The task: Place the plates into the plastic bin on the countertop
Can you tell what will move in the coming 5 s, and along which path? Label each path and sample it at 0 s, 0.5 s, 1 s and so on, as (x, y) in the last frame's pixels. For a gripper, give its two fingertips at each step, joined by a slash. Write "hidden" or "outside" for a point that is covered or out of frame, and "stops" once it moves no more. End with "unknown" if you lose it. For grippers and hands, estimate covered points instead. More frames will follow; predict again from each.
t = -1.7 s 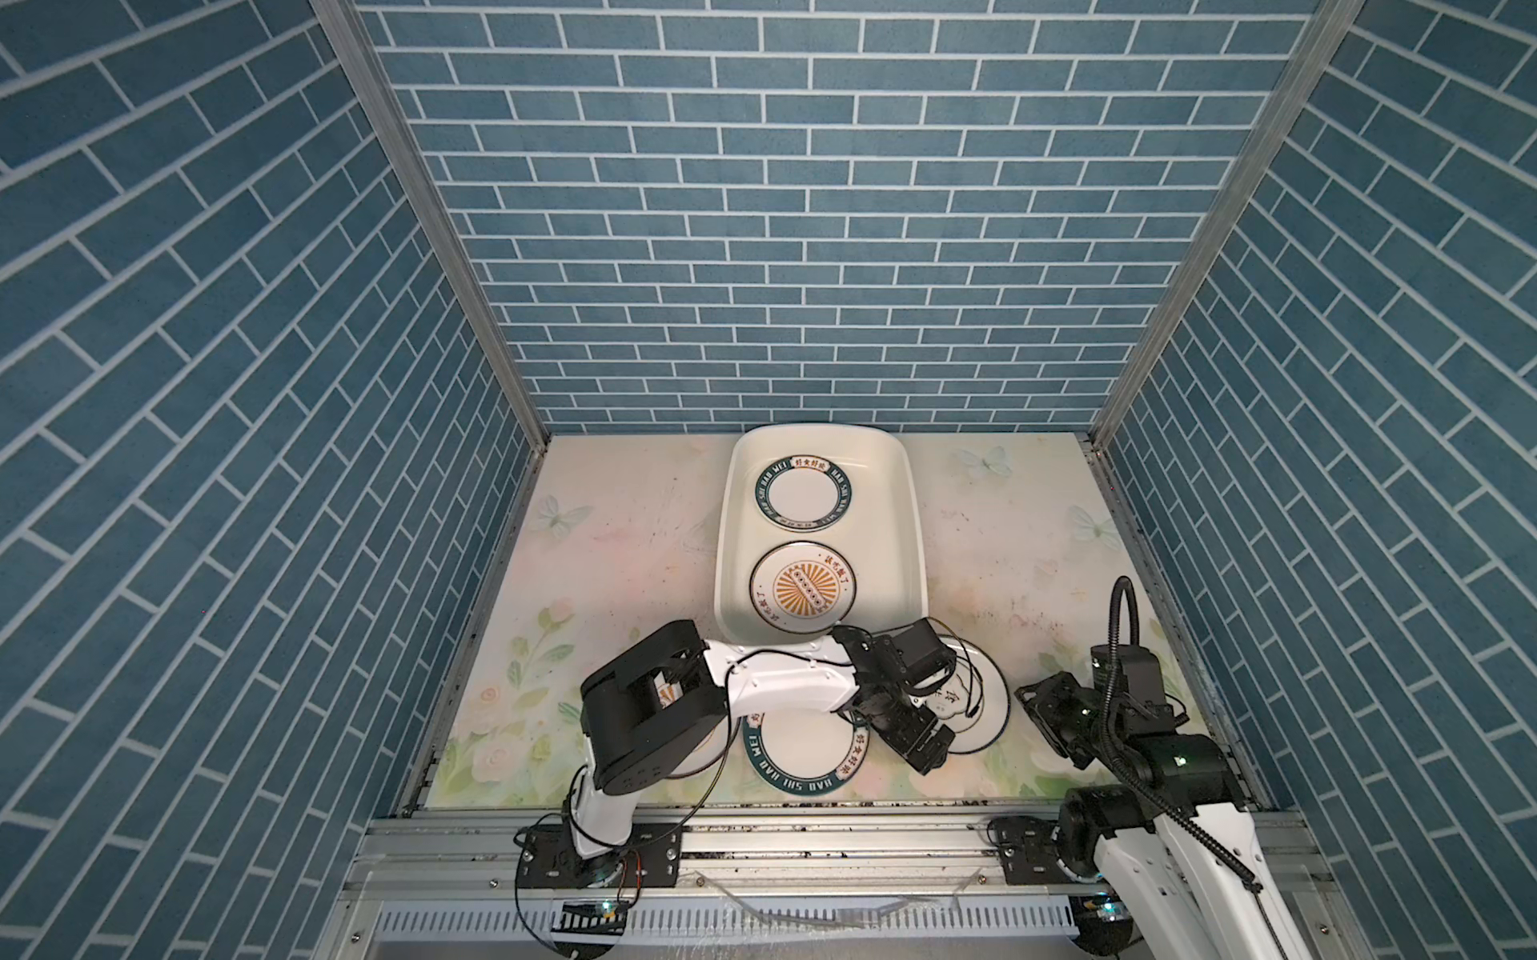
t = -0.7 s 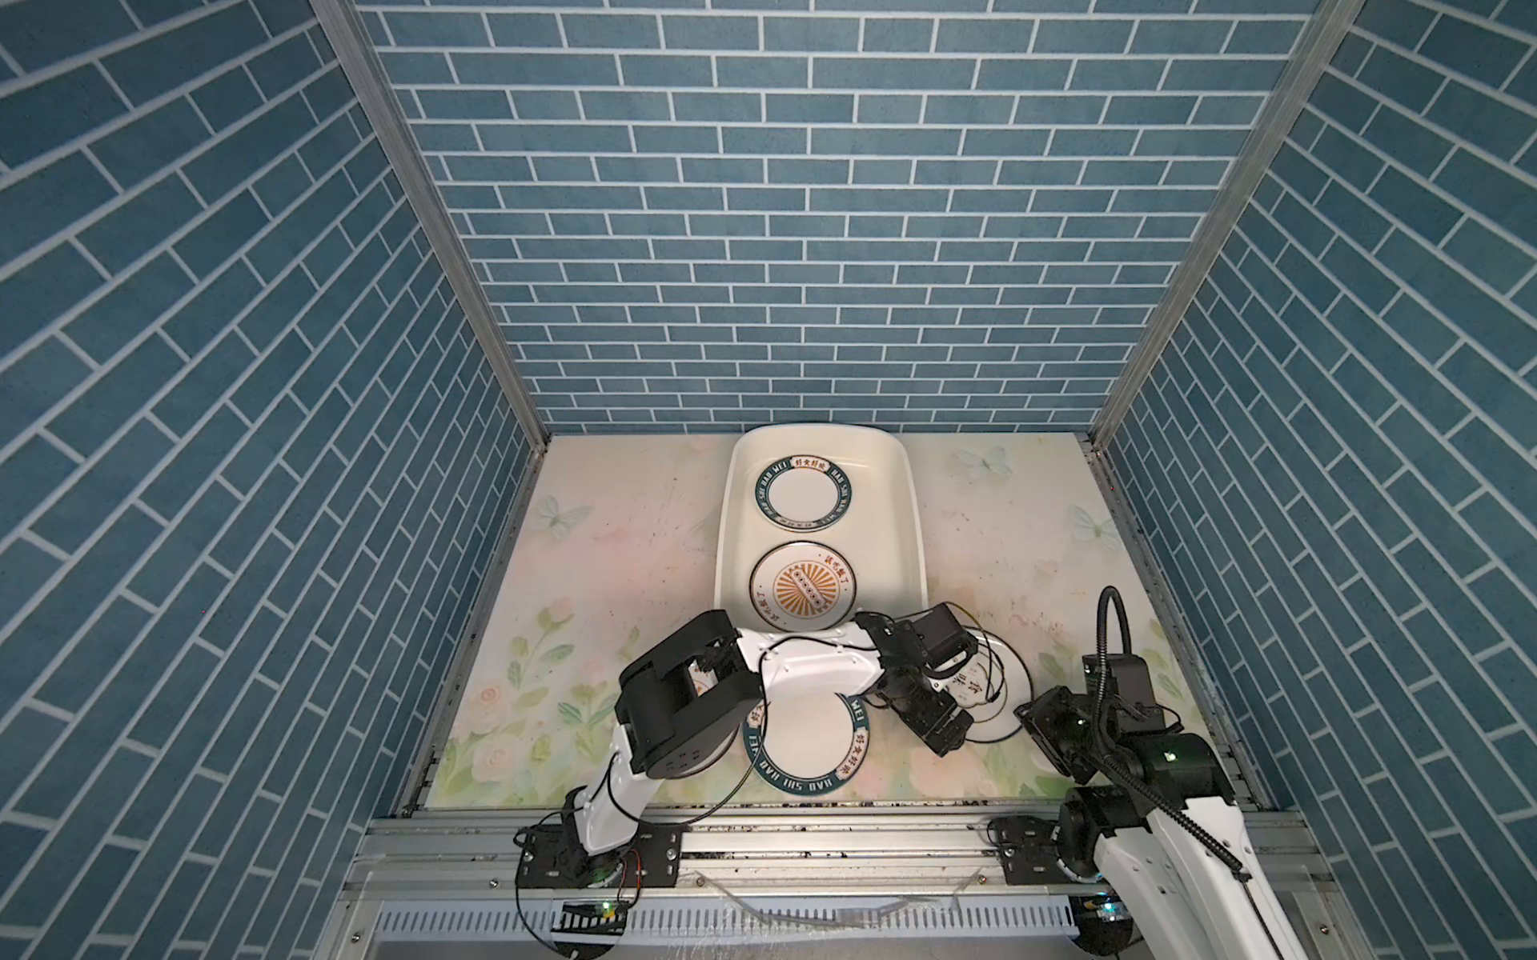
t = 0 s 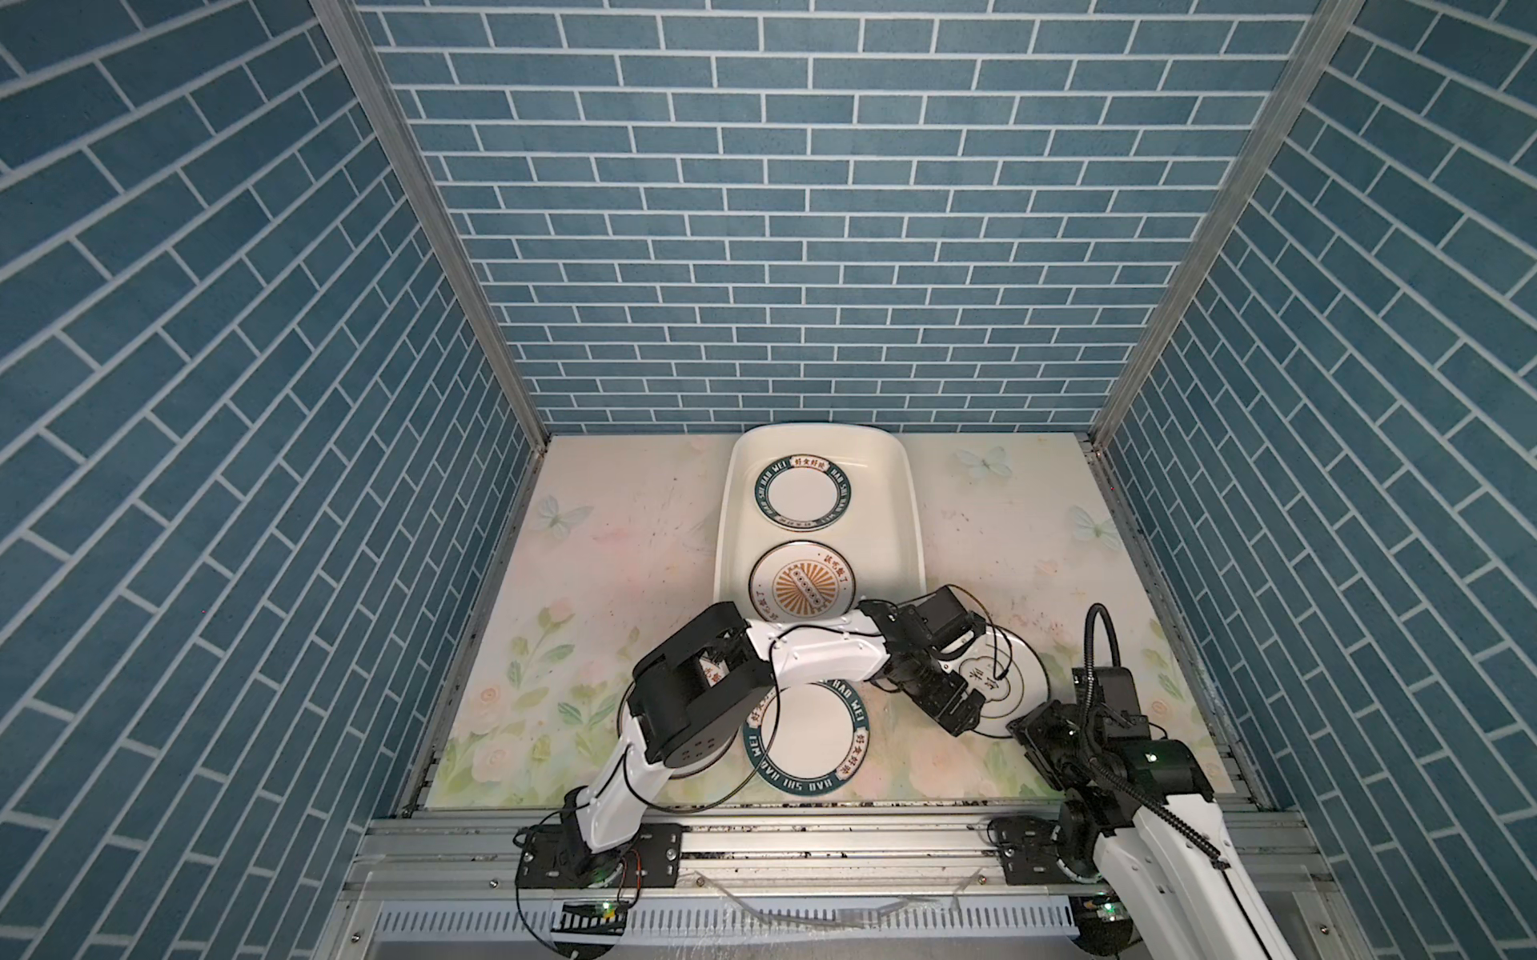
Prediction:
white plate with thin black rim: (992, 682) (992, 679) (992, 676) (987, 671) (983, 668) (980, 665) (979, 661) (977, 658) stops
robot's left gripper: (926, 683)/(973, 721) (926, 686)/(974, 722) (931, 696)/(981, 730) (933, 698)/(983, 734) (944, 705)/(995, 747) (952, 682)/(1003, 727) (935, 701)/(985, 742) (927, 704)/(977, 744) (939, 690)/(988, 729) (937, 698)/(985, 739) (961, 696)/(999, 741)
robot's right gripper: (1009, 727)/(1026, 752) (1008, 712)/(1019, 734) (1012, 709)/(1019, 724) (1015, 707)/(1020, 717) (1017, 704)/(1021, 713) (1013, 703)/(1022, 723) (1012, 691)/(1020, 712) (1012, 682)/(1018, 702) (1011, 687)/(1018, 707) (1014, 684)/(1022, 704) (1016, 675)/(1021, 691)

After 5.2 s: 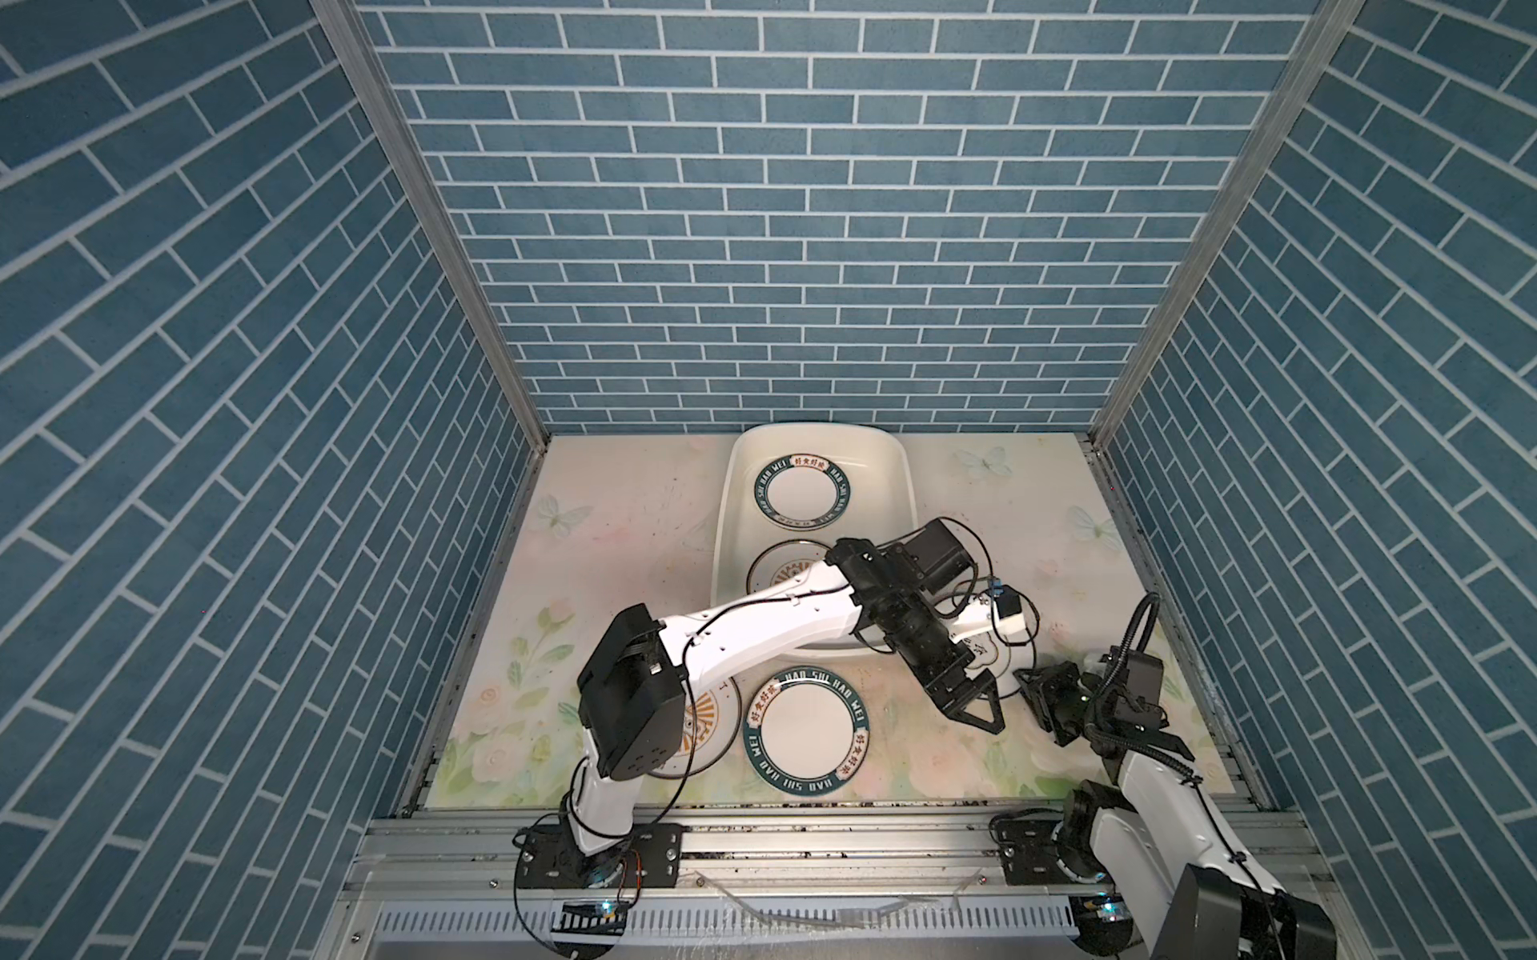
white plate with thin black rim: (977, 646) (977, 646) (975, 641) (979, 633) (992, 623) (1016, 582) (1034, 547) (993, 515) (903, 499) (844, 519) (815, 546)
robot's left gripper: (964, 685)/(998, 727) (930, 612)/(959, 644) (922, 611)/(951, 641) (917, 592)/(946, 621) (889, 562)/(919, 597) (832, 519)/(867, 550) (786, 495)/(826, 519) (765, 483)/(807, 502) (742, 473)/(786, 489) (726, 462)/(772, 476) (722, 463)/(767, 475)
robot's right gripper: (1016, 675)/(1021, 689) (1014, 673)/(1017, 683) (1013, 671)/(1014, 676) (1016, 665)/(1017, 667) (1027, 658)/(1028, 659) (1057, 613)/(1058, 615) (1081, 573)/(1082, 574) (1040, 532)/(1041, 533) (950, 508)/(951, 509) (891, 519)/(892, 520) (857, 542)/(858, 543)

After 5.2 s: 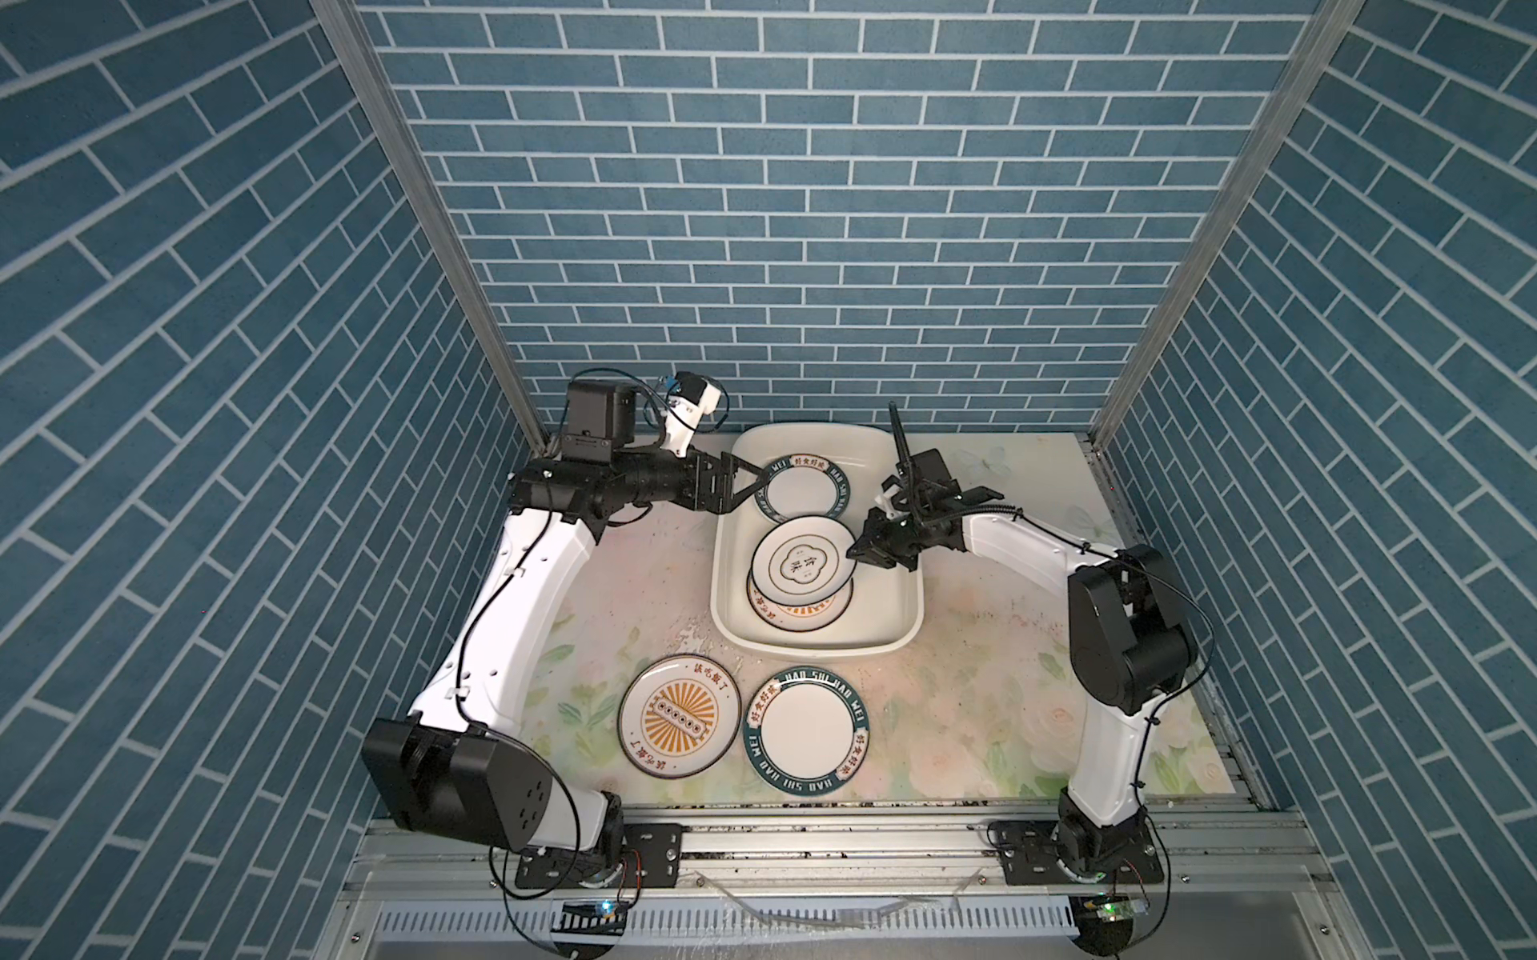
robot's left gripper: (722, 464)/(766, 477) (721, 464)/(764, 474) (721, 463)/(764, 473) (720, 461)/(763, 472) (722, 461)/(764, 471) (723, 462)/(765, 472) (722, 465)/(764, 474) (714, 464)/(759, 478) (698, 479)/(746, 499) (693, 507)/(741, 530) (696, 514)/(743, 539)
robot's right gripper: (849, 553)/(850, 554) (846, 562)/(848, 563) (845, 566)/(847, 567) (845, 568)/(846, 569) (845, 572)/(848, 573) (845, 577)/(851, 580) (848, 579)/(855, 582) (881, 523)/(889, 526) (926, 607)/(937, 611) (896, 662)/(907, 663) (885, 723)/(896, 723)

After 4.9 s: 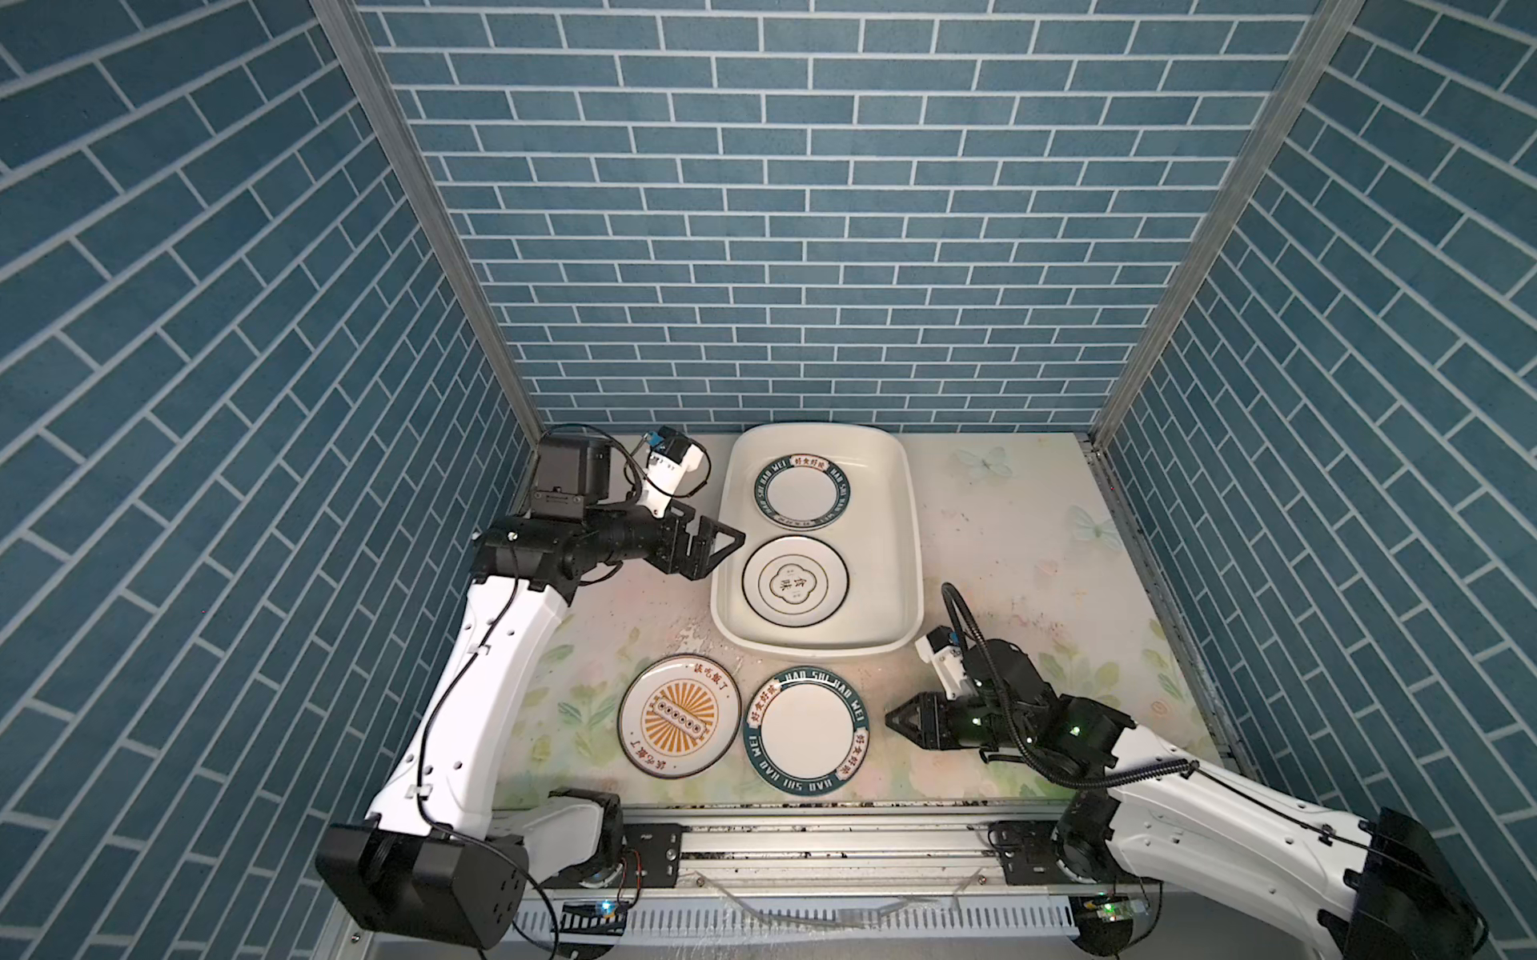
robot's right gripper: (886, 720)/(898, 720) (881, 736)/(893, 736) (863, 739)/(875, 739) (857, 735)/(867, 735) (856, 729)/(863, 730) (859, 728)/(865, 729) (852, 724)/(855, 725) (856, 722)/(857, 723) (869, 725)/(870, 726) stops

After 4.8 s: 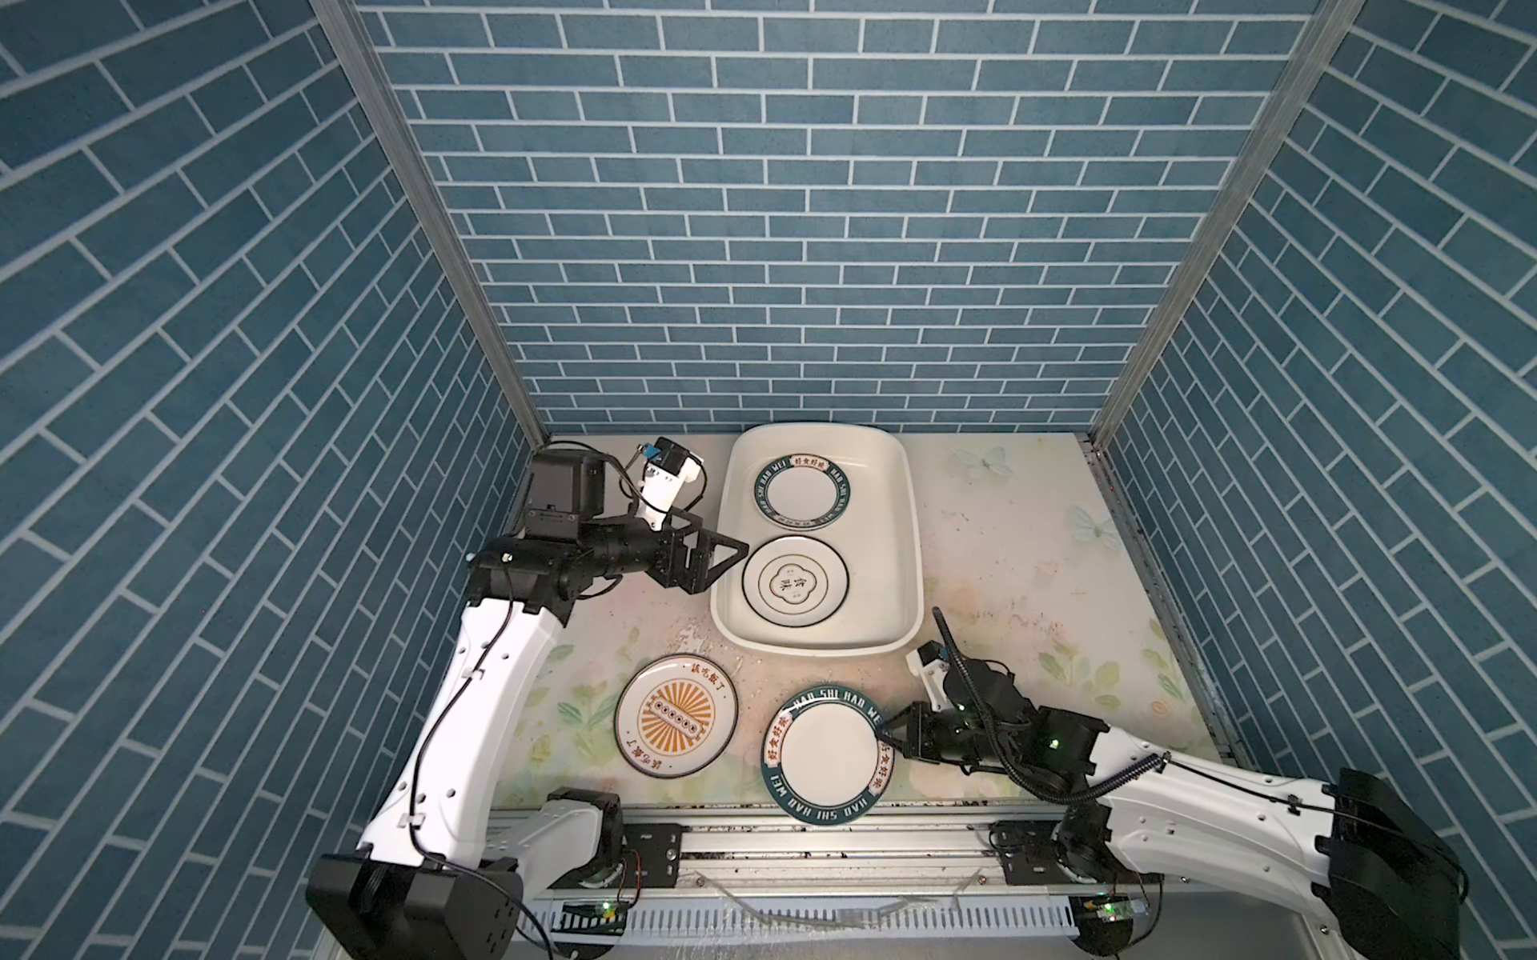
plate with green lettered rim: (829, 754) (814, 746) (809, 614) (824, 578) (824, 574) (814, 566) (812, 564) (810, 572) (807, 575) stops
robot's left gripper: (702, 522)/(745, 548) (673, 513)/(722, 537) (646, 507)/(700, 529) stops
robot's right gripper: (877, 733)/(878, 734) (865, 707)/(866, 707) (862, 587)/(863, 587) (868, 557)/(869, 558) (865, 555)/(867, 555) (856, 548)/(857, 548) (852, 546)/(853, 547) (848, 553)/(849, 554) (842, 557)/(845, 558) stops

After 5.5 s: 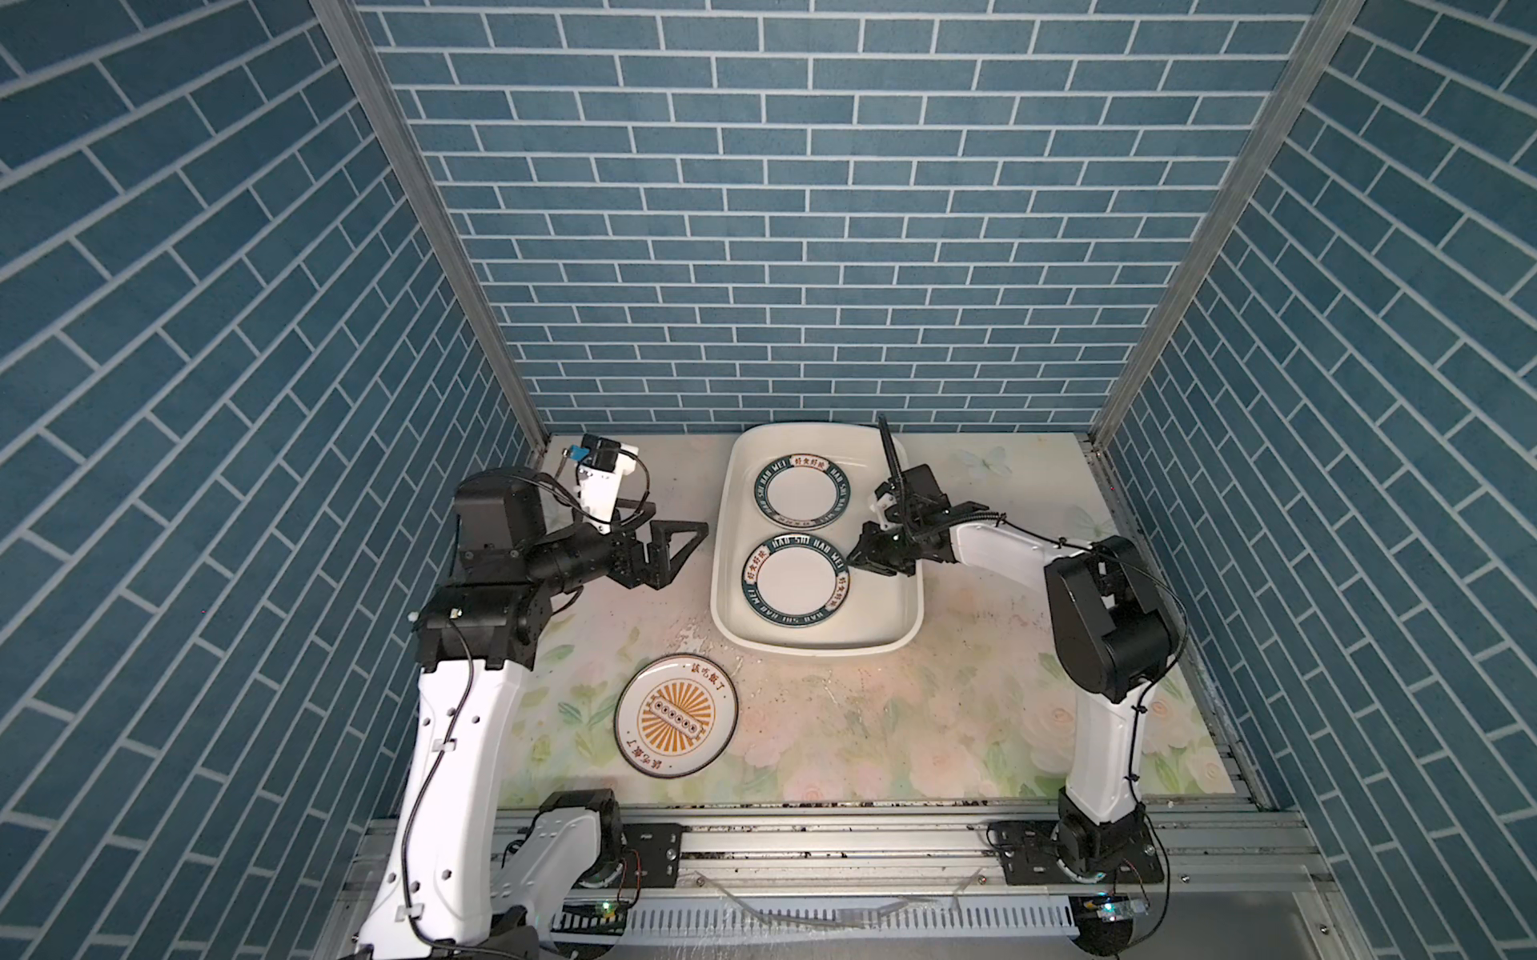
robot's left gripper: (655, 507)/(705, 527) (639, 510)/(694, 535) (648, 589)/(694, 629) (620, 624)/(668, 651) (596, 631)/(644, 652) (594, 649)/(630, 672) (601, 666)/(636, 693) (587, 621)/(628, 649) (582, 560)/(631, 585) (603, 561)/(652, 584) (611, 555)/(658, 574)
robot's right gripper: (846, 561)/(852, 562) (879, 513)/(887, 515) (917, 577)/(928, 577) (886, 647)/(897, 645) (800, 708)/(811, 703) (753, 726)/(761, 723) (733, 738)/(751, 730) (728, 731)/(746, 728) (713, 737)/(732, 736) (730, 747)/(749, 746) (726, 744)/(745, 745)

